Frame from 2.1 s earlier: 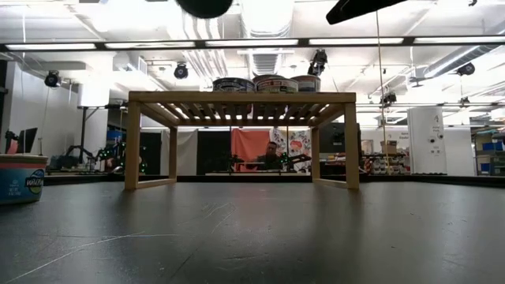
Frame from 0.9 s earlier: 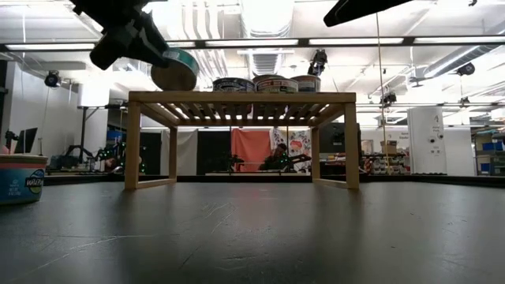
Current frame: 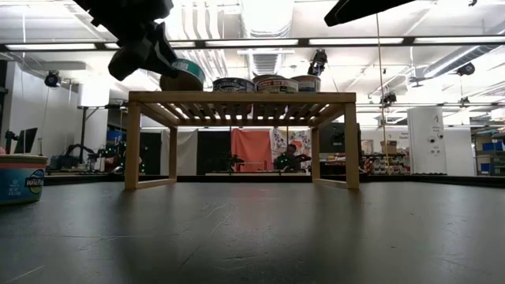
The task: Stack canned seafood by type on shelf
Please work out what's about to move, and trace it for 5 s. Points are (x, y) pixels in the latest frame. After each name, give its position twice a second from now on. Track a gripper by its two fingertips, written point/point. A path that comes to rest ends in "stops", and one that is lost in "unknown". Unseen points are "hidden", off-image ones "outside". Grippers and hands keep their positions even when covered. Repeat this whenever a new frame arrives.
green seafood can: (182, 78) (183, 80) (184, 80) (186, 82) (187, 84) stops
left gripper: (178, 77)/(185, 67) (178, 80)/(185, 69) (179, 80)/(185, 70) (182, 79)/(184, 66) (184, 80)/(186, 70) (185, 82)/(188, 74) (192, 58)/(193, 53) (196, 44)/(196, 41) outside (208, 4)/(209, 0) (186, 19)/(187, 15)
right gripper: (328, 26)/(324, 19) (328, 26)/(324, 19) (328, 26)/(324, 19) (329, 26)/(325, 19) (329, 26)/(325, 19) (330, 27)/(326, 20) (333, 31)/(329, 24) (345, 20)/(343, 16) outside outside outside

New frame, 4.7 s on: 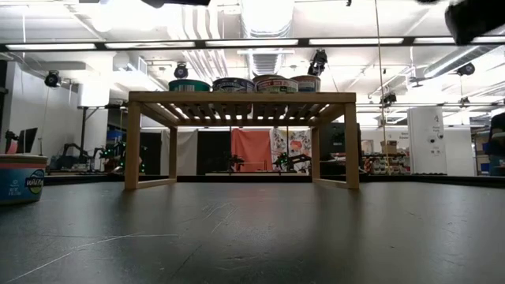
blue yellowfin tuna can: hidden hidden hidden hidden (500, 184) (468, 187) (437, 189) stops
left gripper: (208, 4)/(209, 0) (166, 32)/(168, 28) (136, 39)/(141, 35) (135, 42)/(141, 39) (139, 43)/(144, 39) (153, 45)/(158, 42) (183, 25)/(187, 19) (212, 8)/(214, 3) (217, 0)/(217, 0) (223, 0)/(223, 0) (240, 2)/(241, 1)
right gripper: outside outside outside outside outside (441, 164)/(447, 162) (387, 131)/(386, 125) (376, 86)/(371, 76) (390, 64)/(386, 51) outside outside

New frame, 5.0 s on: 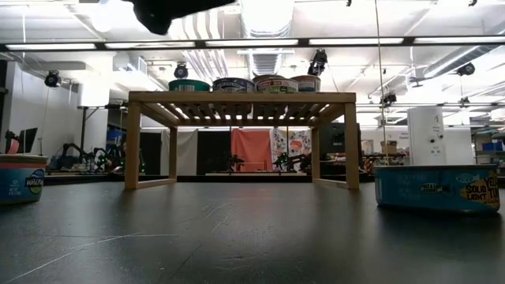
blue yellowfin tuna can: (437, 189) (437, 189) (437, 189) (437, 189) (437, 189) (437, 189) (437, 189) (436, 189) (439, 177) (442, 164) (402, 156)
left gripper: (235, 1)/(235, 0) (314, 22)/(317, 9) (383, 73)/(387, 62) (403, 109)/(397, 91) (422, 144)/(407, 119) (426, 153)/(409, 135) (425, 157)/(410, 148) (419, 159)/(401, 152) (415, 164)/(394, 157) (410, 170)/(387, 162) (398, 199)/(367, 177)
right gripper: outside outside (443, 128)/(439, 122) (442, 141)/(436, 136) (440, 154)/(434, 149) (441, 160)/(435, 153) (442, 166)/(437, 155) (442, 166)/(435, 156) (443, 148)/(444, 143) (445, 130)/(454, 130) (440, 148)/(456, 177)

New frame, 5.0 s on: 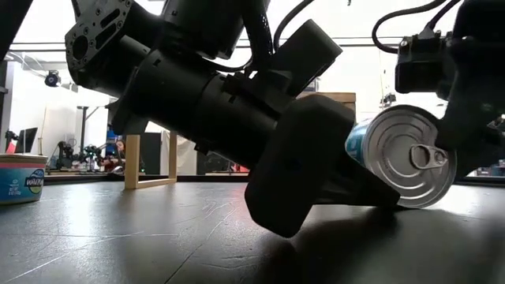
blue yellowfin tuna can: (402, 156) (399, 156) (384, 155) (364, 157) (353, 159) (367, 153) (380, 117) (350, 25) (330, 9) (318, 11) (310, 5)
left gripper: (398, 199)/(367, 177) (398, 199)/(367, 177) (395, 200)/(365, 178) (398, 196)/(361, 177) (397, 194)/(360, 175) (398, 182)/(359, 167) (370, 140)/(341, 133) (264, 0)/(260, 0) (272, 0)/(268, 0) (285, 9)/(278, 3) (292, 21)/(293, 1)
right gripper: (440, 148)/(456, 177) (464, 196)/(438, 199) (437, 157)/(414, 146) (398, 138)/(391, 130) (372, 114)/(382, 131) (366, 133)/(379, 138) (365, 114)/(380, 110) (342, 9)/(347, 28) (324, 0)/(327, 12) (317, 0)/(316, 14) (309, 0)/(309, 7)

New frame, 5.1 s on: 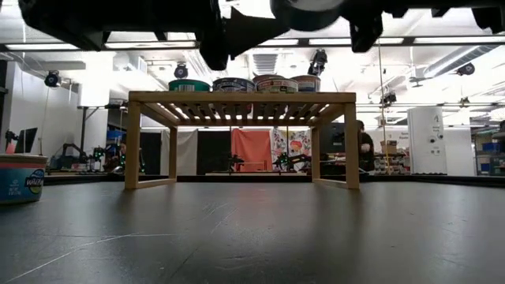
blue yellowfin tuna can: (309, 3) (308, 10) (310, 11) hidden hidden hidden hidden hidden (331, 22) (330, 59) (327, 77)
left gripper: (294, 24)/(296, 0) (298, 8)/(300, 0) (286, 9)/(286, 0) (277, 0)/(275, 0) (296, 0)/(291, 0) (295, 0)/(287, 0) (288, 1)/(278, 0) (253, 5)/(247, 2) (219, 9)/(217, 4) (196, 13)/(194, 9) (193, 7)/(190, 3)
right gripper: (308, 0)/(308, 5) (308, 0)/(306, 13) (310, 0)/(308, 13) outside outside outside outside outside (339, 14)/(325, 16) (338, 61)/(328, 51) (332, 80)/(324, 69)

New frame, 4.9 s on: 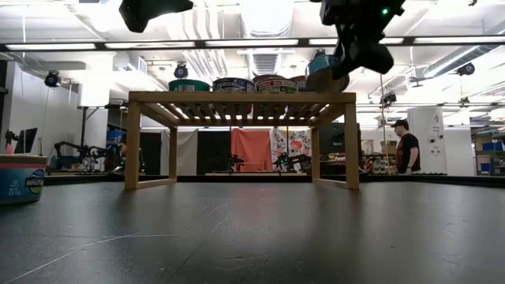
blue yellowfin tuna can: (327, 76) (324, 81) (323, 81) (319, 83) (319, 84) (319, 84) (318, 84) stops
left gripper: (193, 6)/(190, 2) (194, 8)/(192, 4) (194, 8)/(192, 4) (195, 5)/(192, 1) (195, 5)/(193, 1) (195, 6)/(193, 2) (195, 6)/(193, 2) (195, 6)/(193, 2) (197, 18)/(196, 13) (185, 47)/(183, 18) (179, 62)/(177, 37)
right gripper: (334, 78)/(325, 68) (325, 86)/(319, 75) (320, 90)/(314, 76) (316, 90)/(310, 74) (318, 76)/(312, 69) (331, 72)/(327, 68) (336, 77)/(334, 74) (333, 80)/(330, 77) (335, 65)/(331, 62) (350, 95)/(347, 91) (350, 96)/(346, 93)

